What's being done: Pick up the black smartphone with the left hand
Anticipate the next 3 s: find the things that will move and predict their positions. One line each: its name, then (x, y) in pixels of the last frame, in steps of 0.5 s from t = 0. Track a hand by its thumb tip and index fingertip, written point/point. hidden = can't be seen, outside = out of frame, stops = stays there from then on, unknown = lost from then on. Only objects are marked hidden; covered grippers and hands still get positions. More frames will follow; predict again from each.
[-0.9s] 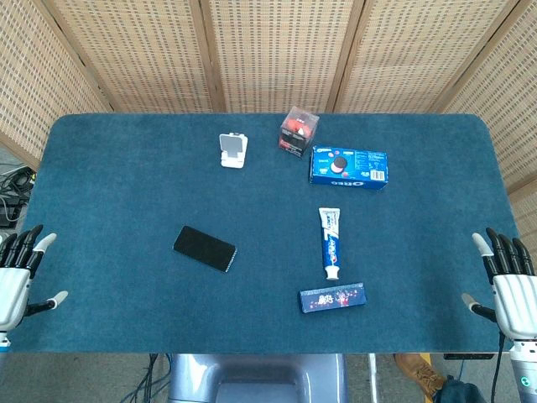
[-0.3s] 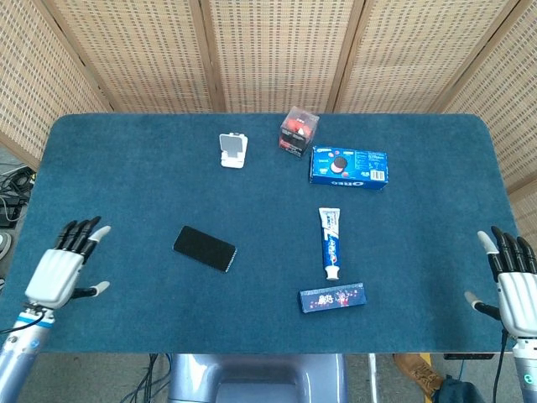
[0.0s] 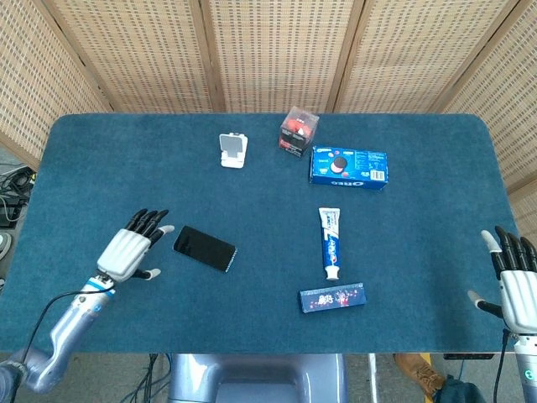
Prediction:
black smartphone: (205, 249) (205, 249) (205, 249) (205, 249) (206, 247) (205, 243) (221, 226)
left robot hand: (159, 271)/(173, 228) (183, 260)/(197, 232) (196, 265)/(208, 238) (198, 265)/(211, 238) (200, 259)/(213, 236) (201, 251)/(214, 235) (216, 230)/(234, 205)

